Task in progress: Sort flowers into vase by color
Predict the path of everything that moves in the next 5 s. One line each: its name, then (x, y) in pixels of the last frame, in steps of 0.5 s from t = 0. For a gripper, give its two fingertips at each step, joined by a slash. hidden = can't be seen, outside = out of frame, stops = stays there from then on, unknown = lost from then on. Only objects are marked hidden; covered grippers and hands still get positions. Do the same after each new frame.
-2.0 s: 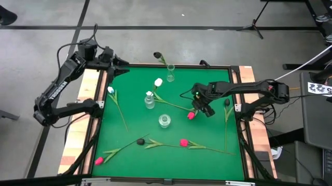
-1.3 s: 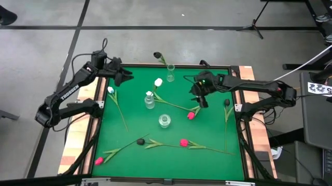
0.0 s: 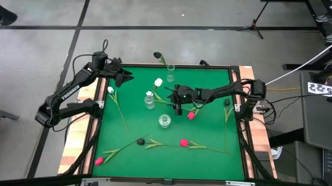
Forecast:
white tulip: (167, 103) (167, 103) (167, 103) (167, 103) (165, 92) (162, 76) (163, 79) (166, 87) (168, 95) (163, 97) (158, 100)
robot's left gripper: (132, 74)/(134, 78) (132, 73)/(134, 77) (132, 73)/(134, 77) (132, 73)/(134, 77) (132, 73)/(134, 77) (132, 73)/(134, 76) (132, 72)/(134, 76) (134, 67)/(135, 71) (135, 64)/(135, 68) stops
robot's right gripper: (167, 105)/(167, 98) (168, 107)/(169, 100) (171, 106)/(171, 102) (171, 105)/(171, 104) (170, 93)/(170, 93) (166, 79)/(166, 79) (171, 63)/(171, 63) (174, 82)/(174, 82) (163, 91)/(163, 91) (144, 90)/(144, 90) (145, 90)/(145, 90)

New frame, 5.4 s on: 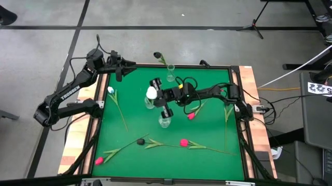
white tulip: (155, 102) (150, 103) (146, 104) (146, 93) (145, 85) (141, 84) (140, 86) (136, 86) stops
white tulip: (155, 90) (155, 90) (155, 90) (154, 88) (153, 86) (151, 85) (151, 85) (149, 85) stops
robot's right gripper: (148, 102)/(148, 102) (149, 115)/(149, 115) (149, 107)/(149, 107) (145, 95)/(145, 95) (146, 86)/(146, 86) (141, 86)/(141, 86) (141, 87)/(141, 87) (139, 87)/(139, 87) (138, 88)/(138, 88) stops

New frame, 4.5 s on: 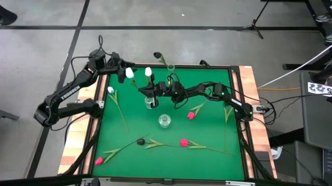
white tulip: (137, 87) (135, 88) (138, 94) stops
robot's left gripper: (135, 64)/(137, 69) (135, 64)/(137, 69) (135, 65)/(137, 69) (135, 64)/(137, 69) (135, 64)/(137, 69) (134, 62)/(136, 67) (126, 46)/(127, 52) (123, 41)/(124, 46) (110, 72)/(118, 74) (114, 97)/(122, 95) (114, 100)/(121, 98)
robot's right gripper: (139, 89)/(139, 89) (137, 90)/(137, 89) (139, 93)/(138, 89) (143, 97)/(140, 93) (151, 97)/(147, 94) (157, 89)/(153, 87) (185, 73)/(179, 68) (217, 29)/(220, 20) (220, 54)/(223, 48) (212, 63)/(215, 56) (212, 65)/(214, 59)

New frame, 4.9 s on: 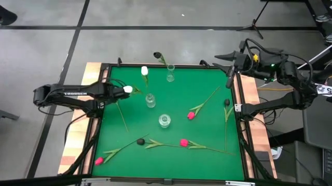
white tulip with blue base: (117, 105) (117, 105) (120, 103) (123, 103) (118, 82) (112, 56) (115, 43) (130, 49) (146, 55) (151, 59) (153, 61)
robot's left gripper: (114, 100)/(122, 97) (114, 103)/(121, 100) (117, 104)/(122, 102) (122, 101)/(123, 101) (122, 88)/(122, 88) (115, 59)/(115, 59) (112, 36)/(112, 36) (130, 47)/(130, 47) (148, 59)/(148, 60) (153, 62)/(153, 62) (155, 62)/(155, 63)
robot's right gripper: (212, 64)/(214, 58) (211, 67)/(213, 61) (211, 69)/(213, 62) (211, 69)/(213, 62) (211, 68)/(213, 61) (210, 65)/(212, 58) (198, 65)/(200, 58) (172, 71)/(172, 63) (157, 76)/(157, 65) (153, 75)/(154, 64) (152, 73)/(152, 63)

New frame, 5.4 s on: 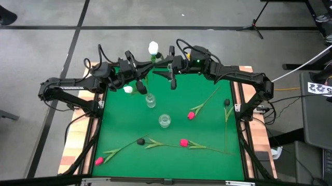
white tulip with blue base: (154, 62) (155, 63) (157, 66) (186, 66) (175, 77) (169, 79) (164, 80) (158, 82) (158, 81) (157, 82) (156, 88)
robot's left gripper: (155, 63)/(155, 63) (157, 64)/(157, 64) (148, 62)/(150, 69) (131, 56)/(136, 65) (126, 55)/(132, 63) (118, 53)/(124, 61) stops
robot's right gripper: (153, 71)/(153, 65) (153, 69)/(153, 69) (154, 69)/(154, 69) (178, 69)/(178, 68) (167, 80)/(167, 80) (160, 85)/(160, 85) (155, 85)/(155, 85) (155, 85)/(155, 84) (155, 84)/(155, 83) (154, 86)/(154, 85) (150, 91)/(150, 88)

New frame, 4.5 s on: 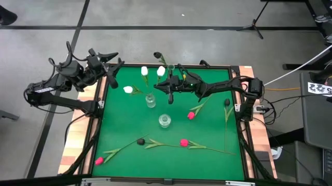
white tulip with blue base: (157, 82) (156, 88) (155, 92) stops
robot's left gripper: (118, 54)/(124, 61) (118, 54)/(124, 62) (119, 54)/(124, 62) (119, 54)/(124, 62) (120, 58)/(125, 66) (124, 74)/(128, 81) (125, 109)/(125, 117) (127, 126)/(127, 134) (118, 135)/(117, 143) (119, 133)/(118, 141) (120, 131)/(119, 140)
robot's right gripper: (154, 86)/(154, 85) (150, 91)/(150, 88) (150, 98)/(149, 91) (156, 96)/(154, 91) (178, 93)/(176, 87) (193, 105)/(189, 98) (194, 107)/(190, 101) (198, 116)/(193, 110) (172, 140)/(170, 132) (159, 148)/(158, 140) (160, 147)/(161, 139)

